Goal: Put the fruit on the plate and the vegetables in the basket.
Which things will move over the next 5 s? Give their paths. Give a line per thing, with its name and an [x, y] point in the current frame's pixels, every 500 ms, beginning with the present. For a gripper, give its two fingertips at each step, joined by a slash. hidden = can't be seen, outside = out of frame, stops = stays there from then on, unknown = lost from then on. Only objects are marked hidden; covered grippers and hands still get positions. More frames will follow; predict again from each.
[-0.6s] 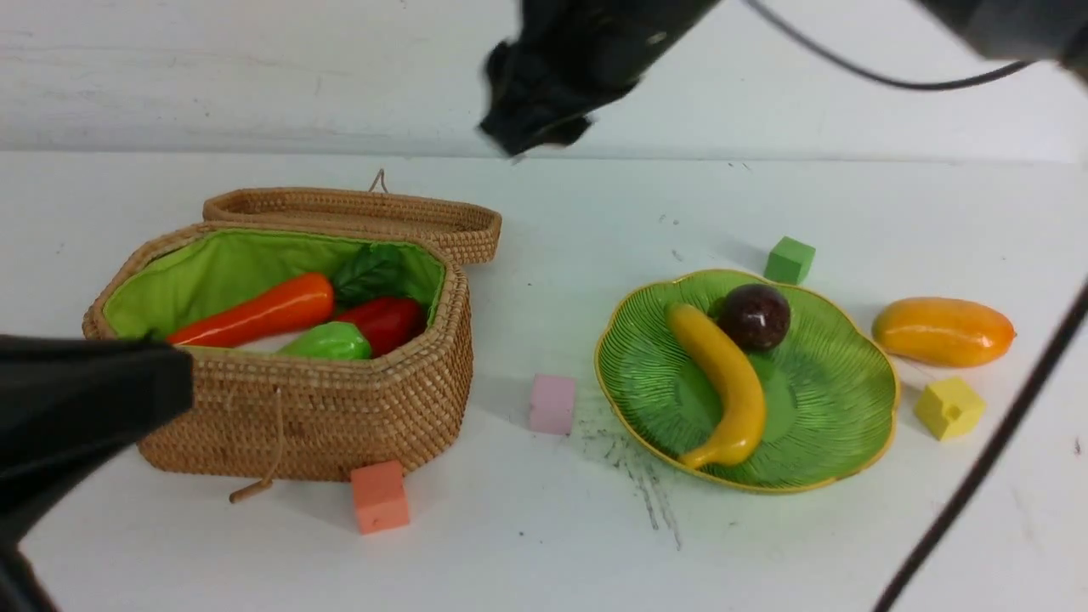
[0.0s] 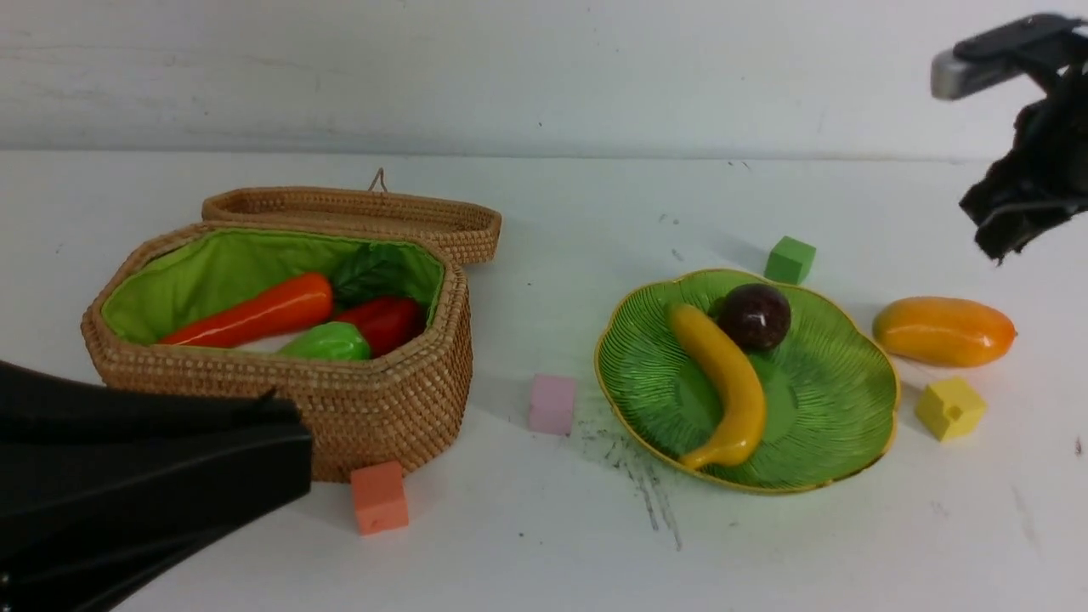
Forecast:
orange mango: [944, 332] [950, 334] [956, 336] [969, 319] [923, 286] [855, 343] [815, 383] [807, 376] [796, 372] stops
robot's left gripper: [280, 447]/[285, 460] [281, 454]/[287, 468] [281, 454]/[287, 468] [279, 464]/[284, 479] [235, 405]/[242, 416] [209, 379]/[217, 388] [210, 383]/[218, 391] outside [11, 519]/[11, 519] [66, 563]/[66, 563] [68, 566]/[69, 566]
robot's right gripper: [981, 247]/[1003, 237] [935, 325]/[960, 268] [930, 367]/[946, 312] [929, 361]/[960, 318] [894, 242]/[963, 248] [771, 351]/[837, 344] [798, 315]/[874, 309] [1086, 308]/outside outside outside outside

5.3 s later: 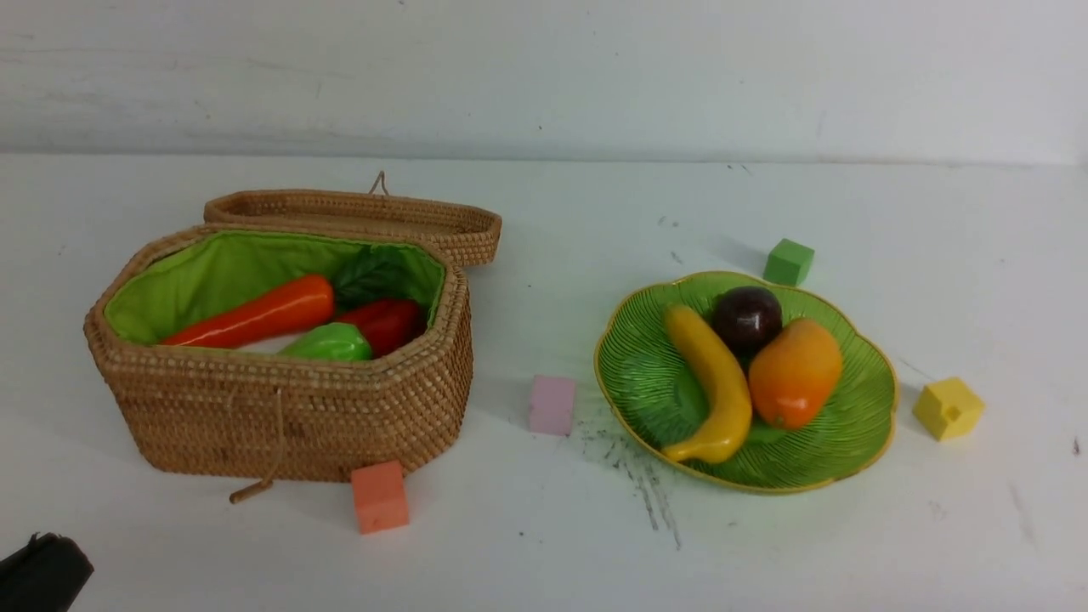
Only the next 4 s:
robot's left gripper: [69, 567]/[70, 567] [70, 569]/[73, 570] [69, 569]/[74, 571] [69, 568]/[75, 571] [4, 577]/[4, 577] outside stops

